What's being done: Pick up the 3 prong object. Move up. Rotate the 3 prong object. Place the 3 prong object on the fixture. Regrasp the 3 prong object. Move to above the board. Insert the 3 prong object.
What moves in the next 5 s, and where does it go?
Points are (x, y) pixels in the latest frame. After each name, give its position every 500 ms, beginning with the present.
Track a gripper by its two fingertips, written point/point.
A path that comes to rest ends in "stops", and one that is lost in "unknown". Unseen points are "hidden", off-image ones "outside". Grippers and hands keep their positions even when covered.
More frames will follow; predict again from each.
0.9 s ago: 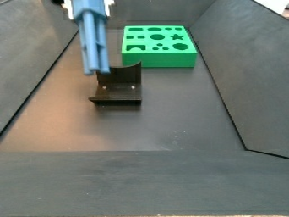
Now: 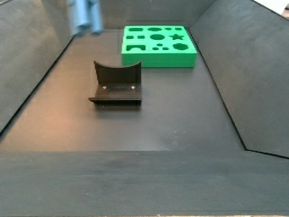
blue three-prong object: (80, 0) hidden hidden hidden hidden (156, 1) (155, 2) (155, 4) (159, 9) (160, 12) (161, 15)
gripper: outside outside outside outside outside outside outside outside outside (157, 2)/(164, 5) (157, 4)/(165, 7)

